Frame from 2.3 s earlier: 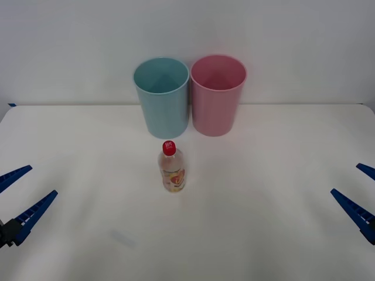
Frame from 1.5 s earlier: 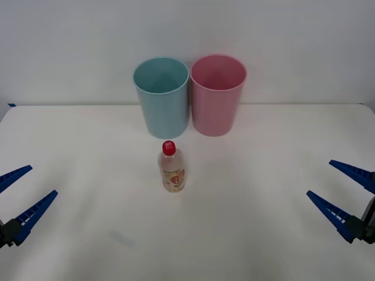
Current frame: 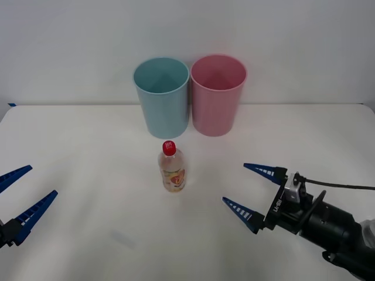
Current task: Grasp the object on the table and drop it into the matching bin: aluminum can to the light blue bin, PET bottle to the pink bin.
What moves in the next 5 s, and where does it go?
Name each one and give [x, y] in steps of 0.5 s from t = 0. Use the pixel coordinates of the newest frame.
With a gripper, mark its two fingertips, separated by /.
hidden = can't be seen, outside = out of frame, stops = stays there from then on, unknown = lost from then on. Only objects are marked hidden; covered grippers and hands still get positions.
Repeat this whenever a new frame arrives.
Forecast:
red-capped PET bottle: [172, 168] [172, 168] [172, 168] [172, 168] [172, 168] [172, 168] [170, 168] [174, 167] [194, 168] [224, 159] [262, 124]
robot's right gripper: [227, 198]/[246, 168] [202, 195]/[220, 165] [182, 190]/[202, 161] [170, 186]/[191, 158] [161, 183]/[183, 156] [152, 180]/[175, 153] [159, 173]/[171, 159] [165, 167]/[170, 161] [180, 169]/[186, 163] [210, 161]/[217, 155] [251, 124]/[257, 119]

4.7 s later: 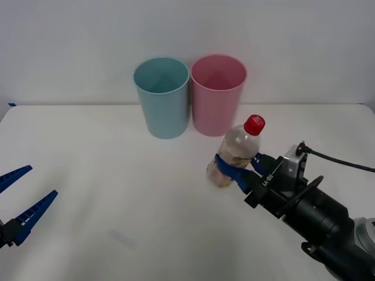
red-capped PET bottle: [235, 153] [275, 110] [269, 69] [243, 44] [233, 56] [225, 70] [216, 85] [217, 98] [217, 102] stops
robot's right gripper: [221, 152]/[228, 147] [260, 110]/[266, 105] [252, 71]/[259, 66] [230, 40]/[237, 36] [216, 30]/[222, 26] [212, 31]/[219, 28] [206, 33]/[228, 21] [198, 38]/[224, 21] [213, 69]/[238, 48] [233, 119]/[256, 90] [260, 166]/[278, 129]

